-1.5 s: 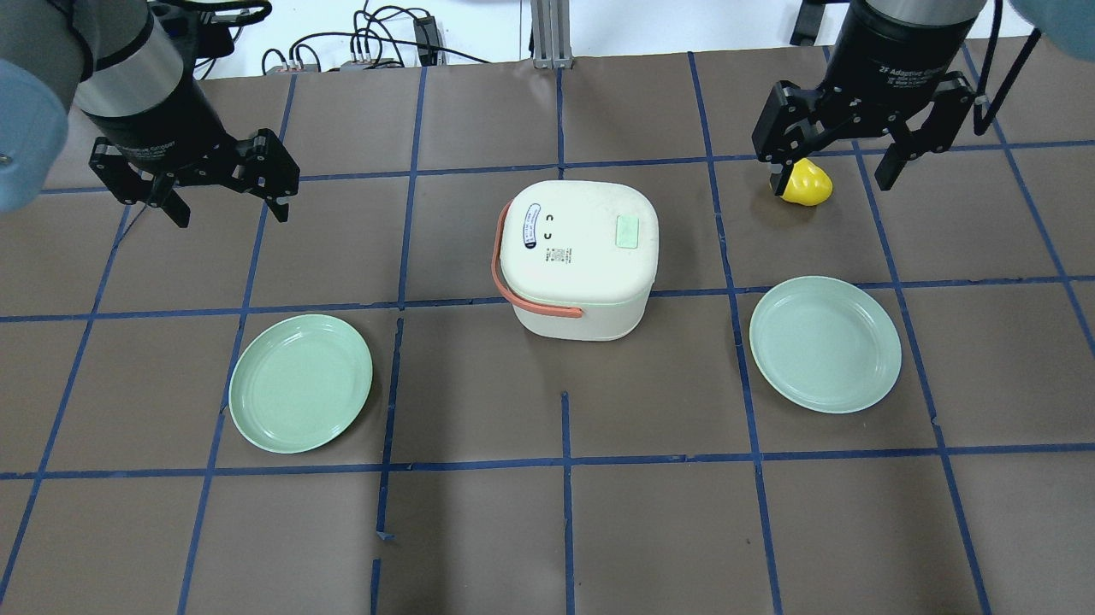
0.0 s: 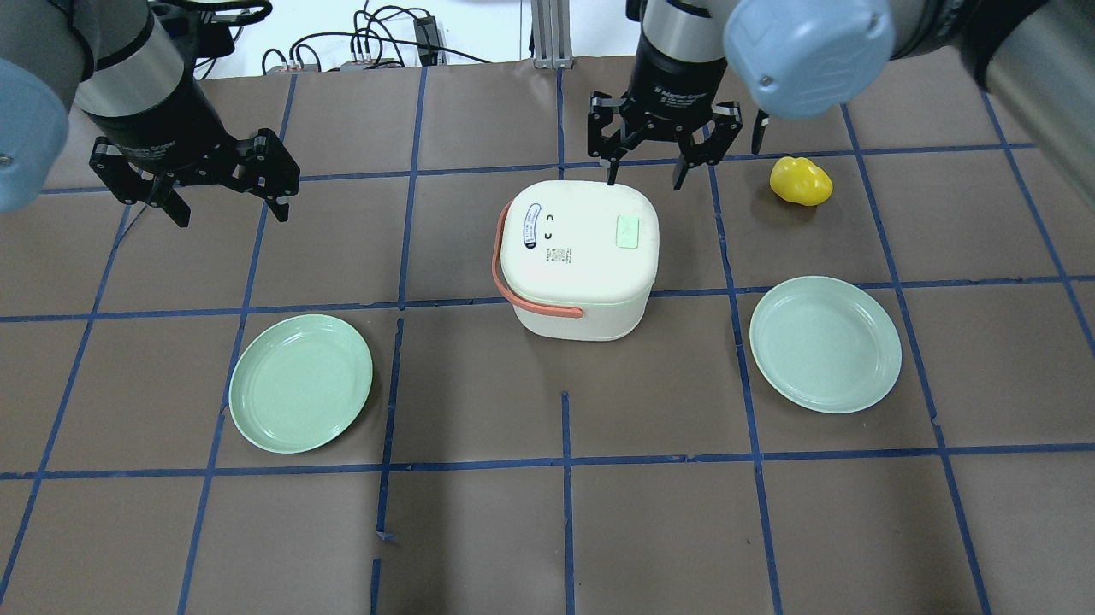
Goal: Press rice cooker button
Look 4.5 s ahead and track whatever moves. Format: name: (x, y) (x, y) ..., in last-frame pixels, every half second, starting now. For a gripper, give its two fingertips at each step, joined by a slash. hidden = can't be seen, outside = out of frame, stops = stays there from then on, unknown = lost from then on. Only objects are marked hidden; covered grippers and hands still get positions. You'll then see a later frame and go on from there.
white rice cooker lid: (580, 243) (580, 243) (580, 243) (580, 243) (580, 243) (578, 239) (539, 200) (510, 190) stops
robot's right gripper: (614, 179)/(677, 184) (626, 224)/(632, 224) (629, 226)/(630, 226) (628, 225)/(629, 225) (627, 229)/(628, 229) (626, 220)/(628, 220) (624, 134)/(665, 137) (726, 77)/(821, 68) (805, 115)/(898, 102) (806, 124)/(898, 112)

